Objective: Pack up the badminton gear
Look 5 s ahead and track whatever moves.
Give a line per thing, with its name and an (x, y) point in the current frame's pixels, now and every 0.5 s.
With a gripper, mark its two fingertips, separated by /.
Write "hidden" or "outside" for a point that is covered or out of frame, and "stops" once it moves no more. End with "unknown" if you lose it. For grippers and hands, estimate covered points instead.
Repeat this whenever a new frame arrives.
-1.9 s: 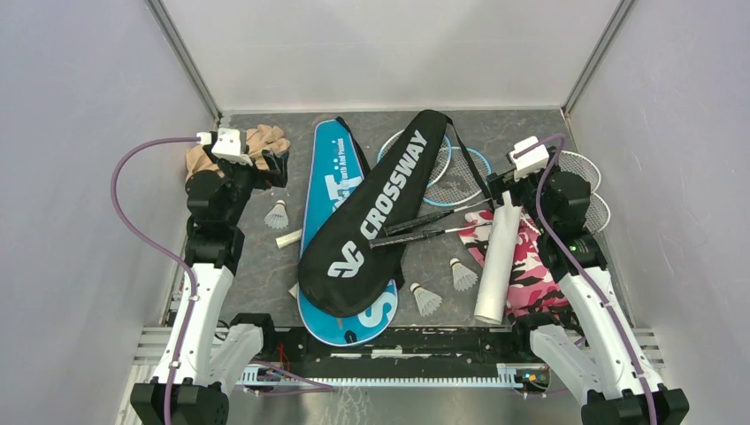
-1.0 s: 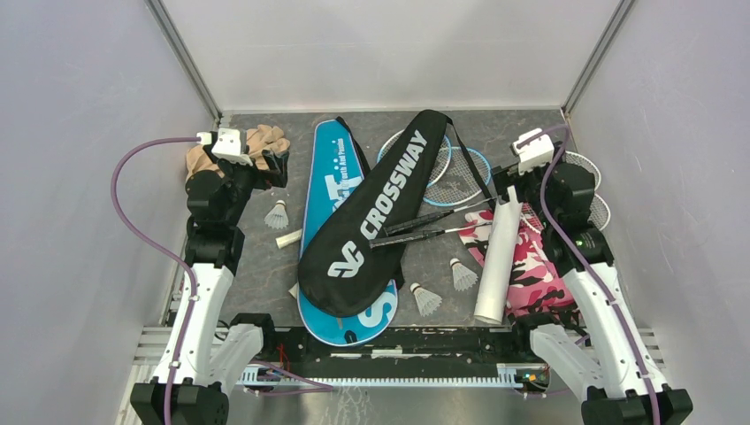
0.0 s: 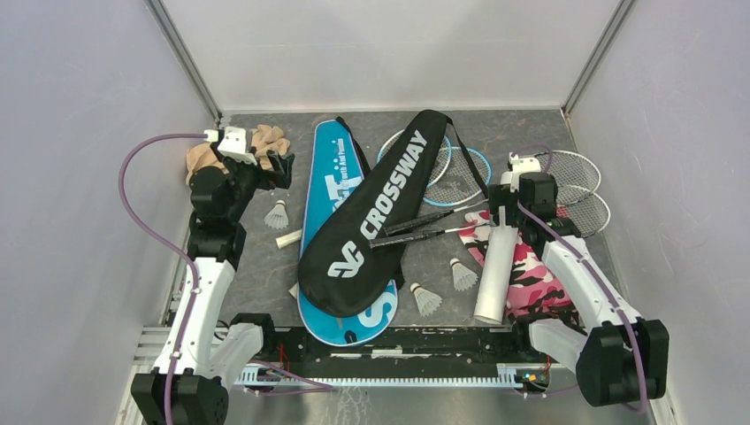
white shuttlecock tube: (498, 258) (494, 242) (490, 225) (485, 208) (473, 167) (459, 198) (453, 209) (452, 213) (455, 218) (463, 218) (467, 215)
clear round tube lid: hidden hidden hidden (482, 128) (445, 101) (405, 165) (391, 184) (389, 190) (386, 200) (372, 201) (358, 221)
white feather shuttlecock: (463, 276) (462, 276) (461, 276) (461, 276) (438, 275) stops
robot's left gripper: (257, 146)/(291, 152) (261, 147)/(295, 154) (263, 148)/(296, 155) (277, 143)/(307, 155) (288, 138)/(316, 153) (348, 153)/(364, 183) (383, 181)/(385, 207) (391, 203)/(391, 216) (392, 216)/(392, 216) (375, 218)/(375, 218) (342, 229)/(342, 229)
robot's right gripper: (497, 211)/(531, 208) (492, 221)/(524, 221) (488, 223)/(513, 223) (469, 191)/(491, 185) (453, 162)/(471, 143) (441, 207)/(446, 182) (433, 219)/(435, 195) (432, 225)/(432, 200) (436, 231)/(434, 206) (446, 230)/(446, 203) (447, 224)/(450, 198)

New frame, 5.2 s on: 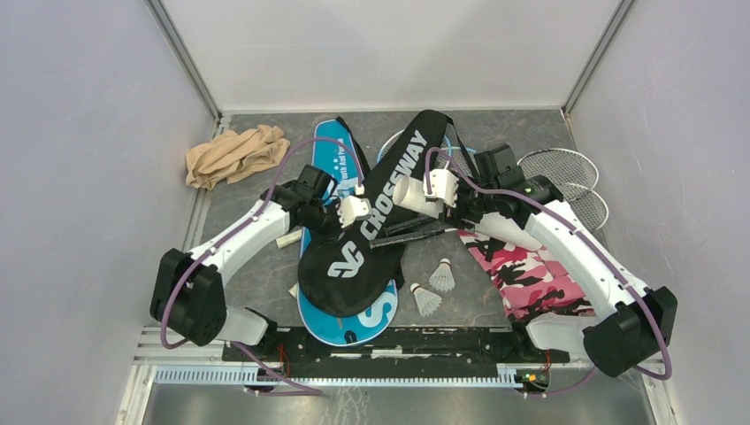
white shuttlecock tube: (468, 214) (467, 215) (465, 216) (464, 217) (463, 217) (462, 217) (459, 218) (451, 222) (446, 224) stops
white feather shuttlecock: hidden hidden (277, 216) (277, 216) (278, 215) (289, 203) (325, 195) (366, 208) (378, 211) stops
robot's left gripper: (337, 240)/(337, 240) (334, 233)/(338, 246) (283, 197)/(297, 211) (271, 205)/(281, 219) (276, 206)/(277, 209) (280, 197)/(280, 197) (324, 184)/(324, 184) (368, 199)/(368, 199) (377, 199)/(379, 210) (366, 188)/(369, 211) (370, 207)/(367, 234)
robot's right gripper: (446, 223)/(449, 197) (444, 222)/(448, 196) (443, 224)/(447, 199) (441, 225)/(445, 200) (442, 227)/(445, 202) (441, 228)/(444, 203) (437, 228)/(439, 203) (429, 235)/(428, 210) stops

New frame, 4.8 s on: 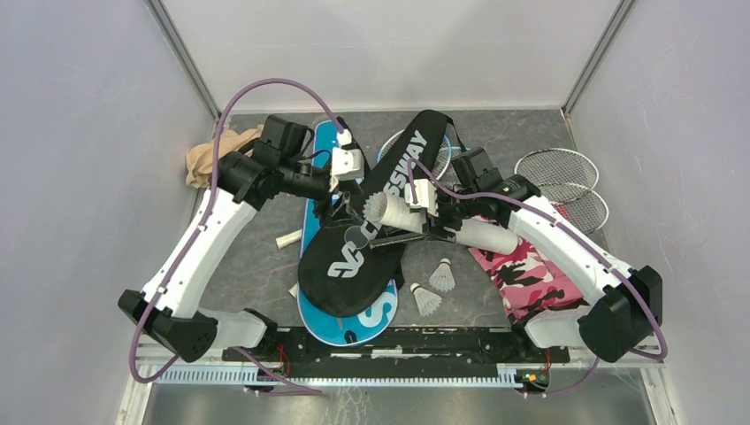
white shuttlecock tube: (443, 223) (444, 223) (445, 222) (447, 215) (450, 209) (451, 210) (449, 213) (453, 212) (470, 189) (487, 182) (495, 186)
white feather shuttlecock: (380, 208) hidden hidden (386, 187) (390, 181) hidden hidden hidden hidden hidden hidden
robot's left gripper: (364, 195)/(364, 222) (375, 215)/(371, 240) (396, 226)/(387, 251) (389, 205)/(382, 243) (373, 189)/(373, 230) (379, 180)/(381, 221) (391, 193)/(389, 231) (386, 189)/(385, 229) (375, 178)/(379, 219) (412, 247)/(411, 279) (426, 279)/(431, 310)
robot's right gripper: (424, 237)/(423, 211) (424, 237)/(423, 211) (422, 238)/(422, 213) (425, 223)/(427, 197) (433, 214)/(439, 189) (429, 216)/(435, 192) (427, 222)/(431, 197) (431, 218)/(436, 194) (443, 194)/(455, 172) (464, 173)/(482, 156) (472, 176)/(491, 160)

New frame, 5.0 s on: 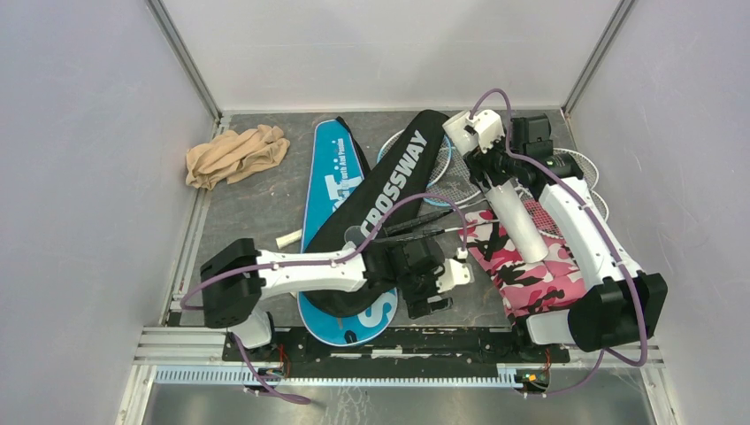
white shuttlecock tube: (496, 187) (494, 188) (493, 189) (489, 192) (482, 197) (470, 202) (458, 208) (458, 208) (458, 209) (460, 211) (464, 212)
white feather shuttlecock: hidden hidden (424, 288) (426, 266) (402, 200) (404, 186) (405, 171) (407, 171) (409, 171) hidden hidden
robot's left gripper: (426, 281)/(432, 312) (424, 279)/(429, 297) (423, 281)/(423, 281) (425, 251)/(425, 251) (388, 167)/(388, 167) (385, 142)/(385, 142) (401, 161)/(401, 161) (391, 156)/(403, 164) (392, 161)/(400, 179) (416, 182)/(419, 199) (420, 189)/(423, 208)
robot's right gripper: (472, 178)/(491, 162) (472, 178)/(491, 162) (470, 182)/(488, 165) (465, 187)/(480, 169) (459, 200)/(468, 178) (445, 214)/(449, 190) (440, 216)/(442, 192) stops

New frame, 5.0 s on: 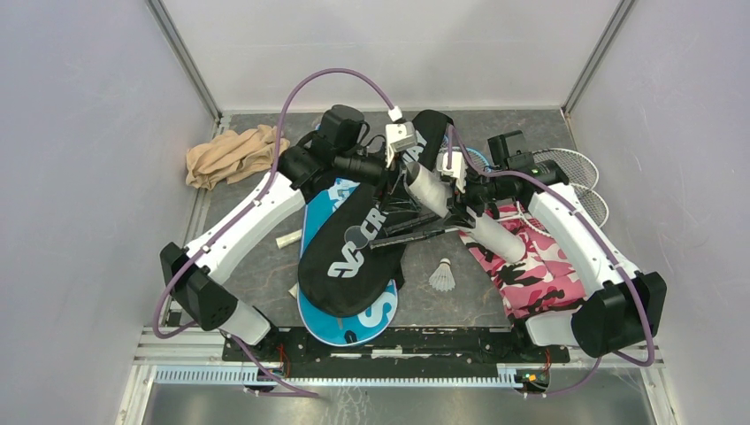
white shuttlecock tube: (464, 212) (464, 207) (481, 189) (484, 189) (485, 190) (489, 192) (491, 195) (481, 207) (468, 219) (461, 221) (459, 218)
white feather shuttlecock: (442, 276) (442, 276) (442, 276) (442, 276) hidden (424, 248) (398, 225) (381, 203) (393, 202) (401, 205) hidden
robot's left gripper: (419, 189)/(422, 208) (403, 171)/(408, 206) (416, 235)/(416, 270) (435, 254)/(436, 286) (439, 263)/(440, 271) (434, 261)/(434, 261) (392, 218)/(392, 218) (375, 186)/(375, 186) (387, 188)/(388, 189) (393, 188)/(395, 198) (378, 174)/(384, 206)
robot's right gripper: (442, 220)/(445, 196) (444, 211)/(450, 188) (459, 185)/(473, 167) (461, 184)/(476, 166) (461, 185)/(476, 168) (461, 191)/(474, 172) (472, 188)/(481, 165) (460, 223)/(460, 199) (448, 232)/(445, 207) stops

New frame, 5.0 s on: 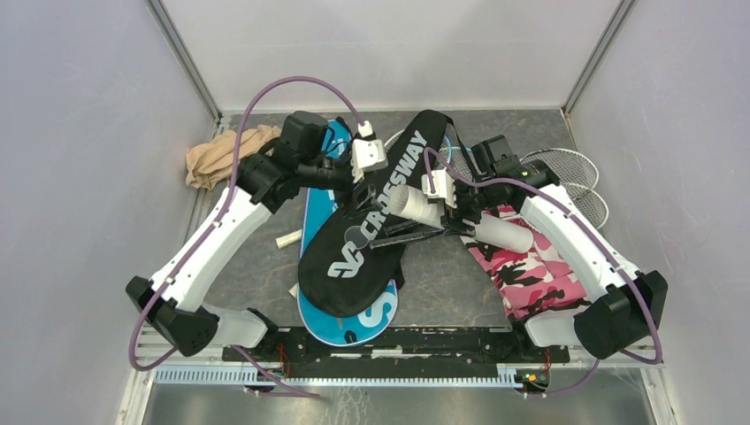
white shuttlecock tube: (459, 218) (458, 219) (462, 217) (466, 214) (470, 212) (477, 210) stops
robot's left gripper: (377, 175)/(383, 207) (396, 208)/(391, 239) (411, 221)/(403, 252) (391, 199)/(389, 241) (358, 171)/(367, 212) (350, 216)/(353, 246) (352, 230)/(352, 253) (351, 243)/(351, 244) (351, 227)/(351, 228) (359, 222)/(358, 241) (355, 236)/(354, 248)
robot's right gripper: (443, 232)/(441, 206) (441, 233)/(439, 208) (439, 236)/(436, 211) (441, 227)/(442, 202) (446, 219)/(451, 195) (451, 210)/(461, 188) (459, 206)/(471, 186) (460, 206)/(473, 186) (458, 209)/(469, 189) stops

